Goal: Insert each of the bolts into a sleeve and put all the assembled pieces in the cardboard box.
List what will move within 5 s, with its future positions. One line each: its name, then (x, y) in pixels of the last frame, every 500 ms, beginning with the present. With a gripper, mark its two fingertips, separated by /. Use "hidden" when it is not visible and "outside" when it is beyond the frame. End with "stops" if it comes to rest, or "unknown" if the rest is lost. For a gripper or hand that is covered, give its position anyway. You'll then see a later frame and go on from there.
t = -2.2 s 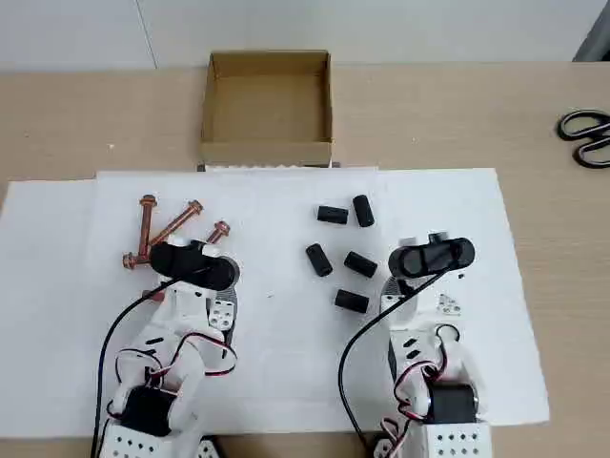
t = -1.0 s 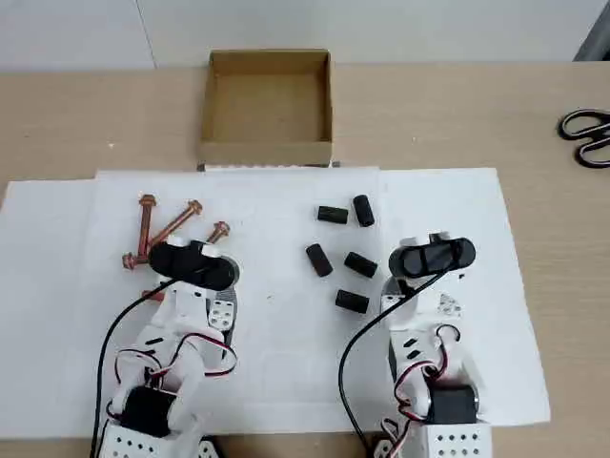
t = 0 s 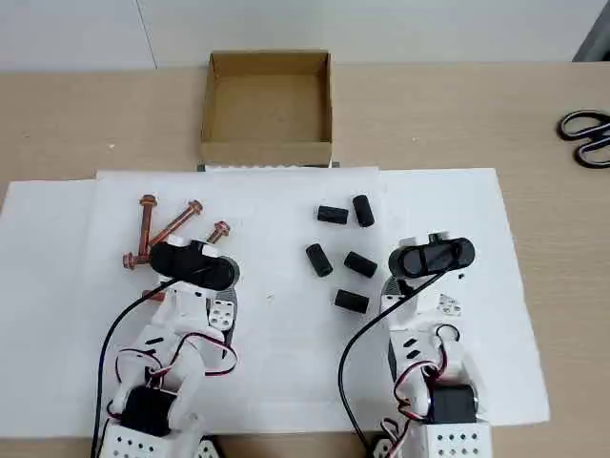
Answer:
left gripper: (215, 261)/(226, 264) (215, 261)/(226, 264) (215, 256)/(226, 259) (205, 223)/(217, 225) (171, 199)/(185, 199) (150, 205)/(165, 205) (150, 209)/(164, 209) (152, 208)/(166, 208) (153, 211)/(168, 211) stops
right gripper: (396, 266)/(407, 263) (396, 266)/(407, 263) (398, 262)/(409, 259) (424, 225)/(436, 223) (426, 199)/(444, 198) (399, 206)/(423, 204) (369, 206)/(395, 202) (356, 208)/(381, 203) (353, 217)/(377, 212) stops

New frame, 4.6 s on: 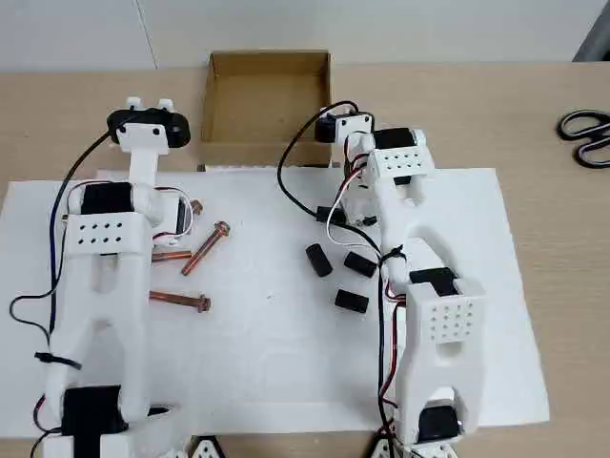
copper bolt: (206, 248) (206, 248) (206, 248) (206, 248) (206, 248) (206, 248) (206, 248) (208, 247) (212, 226) (213, 197) (207, 233)
black sleeve: (366, 211) (366, 210) (368, 210) (409, 210) (459, 215) (489, 221) (488, 221) (468, 219) (446, 215) hidden hidden
left gripper: (153, 211)/(168, 211) (155, 215)/(169, 215) (162, 218)/(177, 219) (179, 217)/(194, 220) (193, 220)/(213, 226) (200, 228)/(225, 237) (200, 235)/(222, 248) (205, 237)/(220, 246) (209, 215)/(223, 221) (207, 185)/(222, 189) (198, 220)/(217, 220)
right gripper: (356, 216)/(376, 211) (356, 213)/(375, 209) (358, 212)/(376, 208) (400, 209)/(418, 209) (449, 211)/(468, 215) (479, 216)/(498, 222) (478, 215)/(496, 222) (458, 214)/(477, 219) (437, 211)/(455, 213) (429, 221)/(449, 219) (389, 245)/(408, 239)

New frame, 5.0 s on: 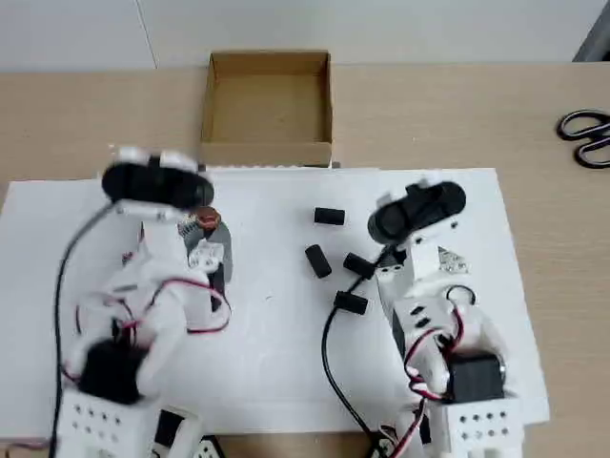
copper bolt: (207, 233) (212, 233) (241, 239) (260, 251) (269, 258) (270, 260) (275, 268) (283, 283) (292, 292) (301, 291) (337, 272)
black sleeve: hidden (314, 279) (301, 281) (300, 283) (296, 287) (297, 286) (298, 288) (297, 295) (296, 296) (298, 289) (334, 272)
left gripper: (198, 220)/(217, 220) (197, 222)/(216, 216) (219, 231)/(240, 222) (238, 237)/(260, 231) (246, 242)/(269, 237) (247, 243)/(270, 238) (253, 252)/(276, 247) (264, 268)/(288, 264) (268, 275)/(296, 279) (263, 269)/(301, 292) (223, 244)/(242, 247)
right gripper: (389, 245)/(408, 239) (330, 273)/(347, 263) (295, 287)/(310, 275) (292, 290)/(308, 277) (287, 294)/(303, 280) (288, 293)/(304, 279) (289, 295)/(306, 281) (287, 301)/(304, 286) (285, 300)/(304, 284) (285, 290)/(307, 272) (319, 268)/(342, 258)

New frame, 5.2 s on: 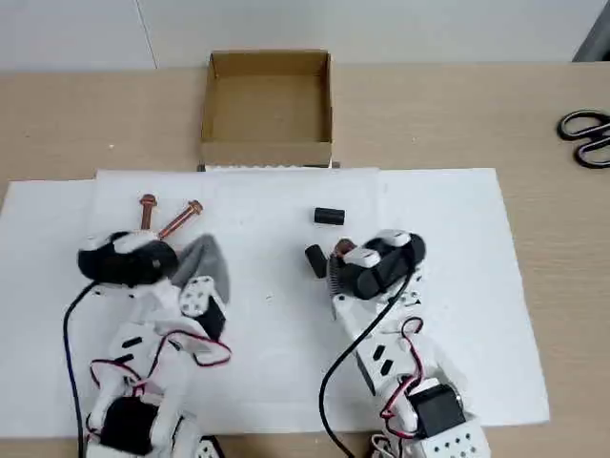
copper bolt: (352, 266) (367, 186) (336, 105) hidden (308, 108) (309, 108) (314, 108) stops
black sleeve: (350, 266) (367, 186) hidden hidden (307, 109) (309, 109) (314, 109) stops
left gripper: (202, 236)/(212, 236) (196, 258)/(205, 258) (199, 258)/(208, 258) stops
right gripper: (335, 260)/(358, 255) (349, 181)/(375, 177) (323, 106)/(345, 101) (306, 93)/(327, 88) (303, 103)/(329, 97) (314, 125)/(342, 118) (325, 179)/(345, 165) (327, 210)/(341, 190) (326, 219)/(336, 199) (325, 227)/(333, 206) (325, 219)/(333, 201)

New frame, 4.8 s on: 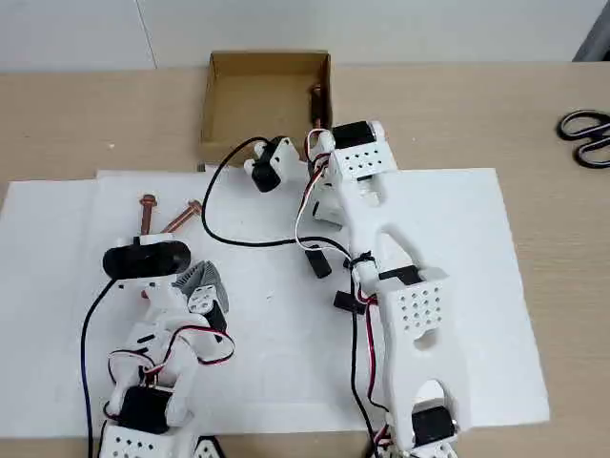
copper bolt: (146, 225) (146, 225) (146, 225) hidden hidden (146, 225) (144, 225) hidden (129, 226) stops
left gripper: (202, 261)/(211, 261) (202, 261)/(211, 261) (201, 258)/(210, 258) (188, 230)/(204, 230) (175, 203)/(199, 203) (148, 205)/(174, 206) (134, 217)/(160, 218) (125, 217)/(152, 217) (117, 204)/(145, 204) (115, 207)/(142, 206) (114, 213)/(140, 212)
right gripper: (326, 225)/(333, 207) (323, 211)/(333, 193) (395, 212)/(412, 206) (420, 237)/(438, 236) (445, 263)/(463, 266) (454, 280)/(472, 285) stops

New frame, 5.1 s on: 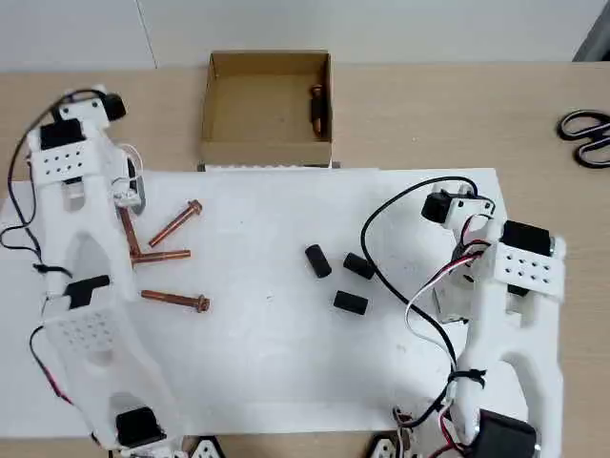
copper bolt: (128, 226) (132, 225) (135, 225) (139, 191) (177, 191) (205, 220) (209, 222) (216, 227) (232, 229) (256, 240) (261, 250)
black sleeve: hidden hidden hidden hidden (461, 260) (453, 242) (387, 254) (321, 263) (298, 277) stops
left gripper: (113, 215)/(139, 213) (121, 222)/(143, 220) (127, 224)/(144, 222) (132, 185)/(147, 184) (170, 179)/(185, 181) (197, 216)/(215, 217) (200, 219)/(219, 215) (203, 221)/(221, 213) (217, 224)/(236, 214) (239, 233)/(262, 225) (246, 240)/(268, 235)
right gripper: (453, 284)/(471, 289) (453, 284)/(471, 289) (453, 284)/(471, 289) (450, 269)/(469, 274) (450, 265)/(472, 266) (442, 251)/(464, 248) (378, 264)/(397, 254) (314, 273)/(331, 260) (292, 286)/(309, 272) stops

